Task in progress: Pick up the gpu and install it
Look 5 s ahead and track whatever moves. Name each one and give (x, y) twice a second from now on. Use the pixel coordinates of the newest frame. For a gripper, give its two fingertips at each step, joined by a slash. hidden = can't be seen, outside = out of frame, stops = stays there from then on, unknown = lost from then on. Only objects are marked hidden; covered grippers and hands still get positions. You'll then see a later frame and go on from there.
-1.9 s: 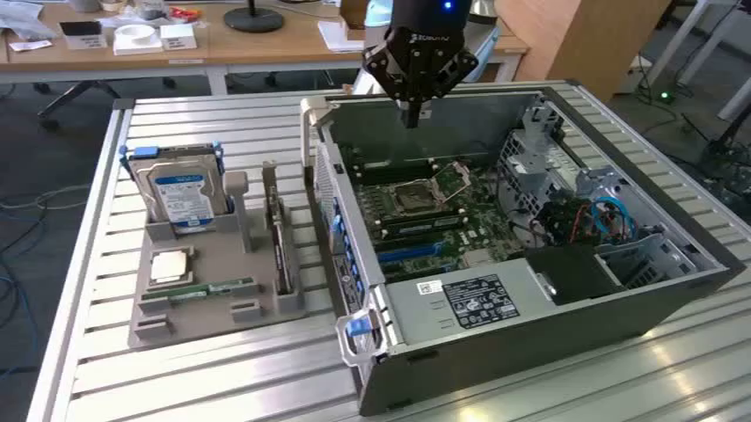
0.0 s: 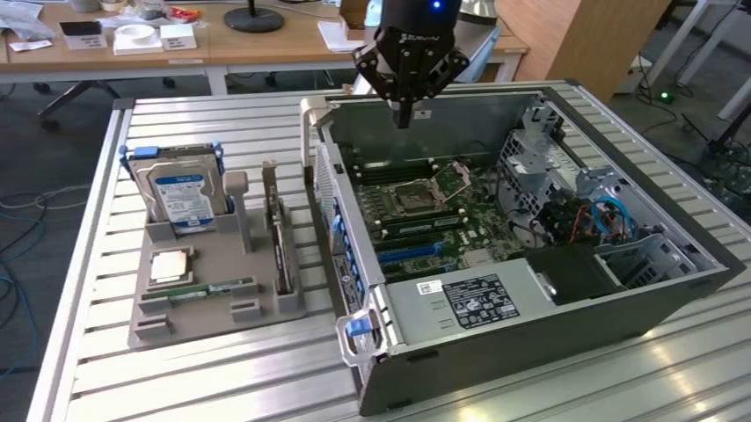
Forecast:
gripper: (399, 124)/(399, 124) (395, 124)/(394, 124) (390, 124)/(389, 124) (385, 124)/(384, 124) (380, 124)/(379, 124) (374, 124)/(374, 124) (369, 124)/(369, 124) (364, 123)/(364, 123) (359, 123)/(358, 123) (353, 123)/(352, 123) (346, 122)/(346, 122)

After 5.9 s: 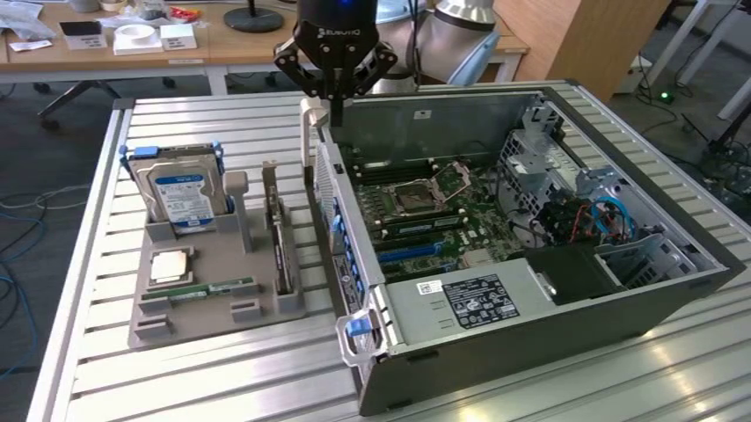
gripper: (334, 122)/(334, 122) (328, 122)/(327, 122) (321, 122)/(321, 122) (315, 121)/(315, 121) (308, 121)/(308, 121) (302, 121)/(301, 121) (295, 121)/(295, 121) (289, 121)/(289, 121) (283, 121)/(283, 121) (277, 121)/(277, 121) (272, 121)/(271, 121)

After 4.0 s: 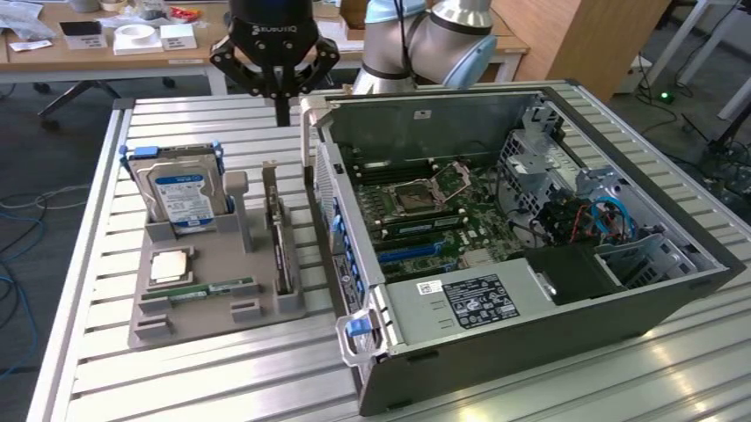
gripper: (283, 121)/(283, 121) (277, 121)/(277, 121) (272, 121)/(271, 121) (266, 121)/(266, 121) (262, 122)/(262, 122) (260, 122)/(260, 122) (258, 122)/(257, 122) (255, 122)/(254, 122) (251, 122)/(250, 122) (246, 123)/(246, 123) (242, 123)/(242, 123)

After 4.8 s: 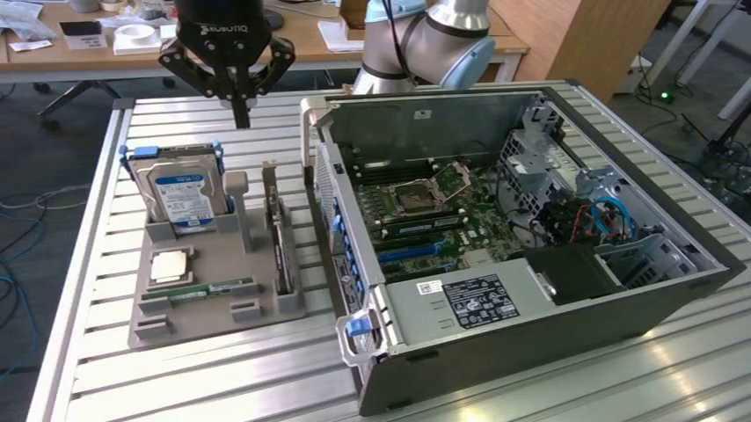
gripper: (244, 123)/(243, 123) (241, 123)/(241, 123) (241, 123)/(241, 123) (242, 128)/(241, 128) (242, 136)/(242, 136) (243, 142)/(242, 142) (243, 148)/(243, 148) stops

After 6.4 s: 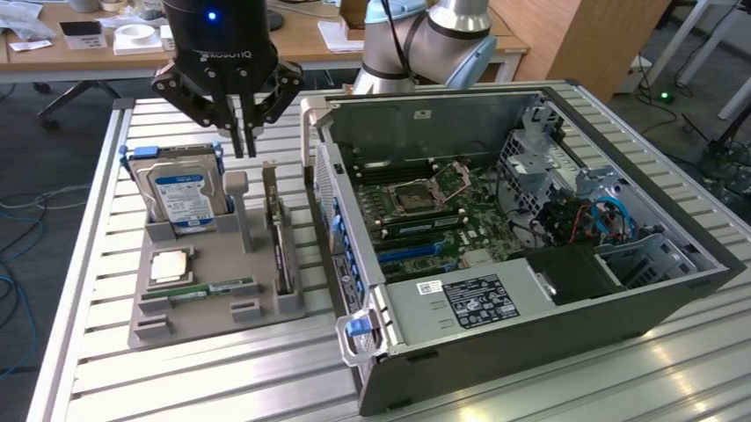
gripper: (248, 152)/(245, 153) (259, 152)/(234, 153) (262, 151)/(231, 153) (262, 151)/(231, 153) (262, 152)/(231, 154) (262, 154)/(231, 155) (263, 159)/(232, 161) (263, 165)/(234, 167) (264, 171)/(235, 173) (265, 177)/(236, 179) (266, 183)/(237, 184)

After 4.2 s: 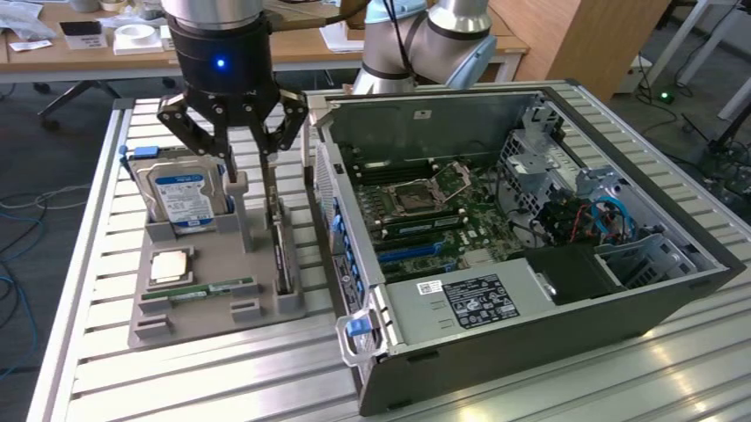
gripper: (265, 174)/(235, 175) (265, 179)/(237, 181) (266, 185)/(238, 187) (267, 190)/(239, 192) (267, 195)/(240, 197) (268, 200)/(241, 202) (269, 205)/(242, 207) (269, 209)/(243, 211) (270, 212)/(244, 214) stops

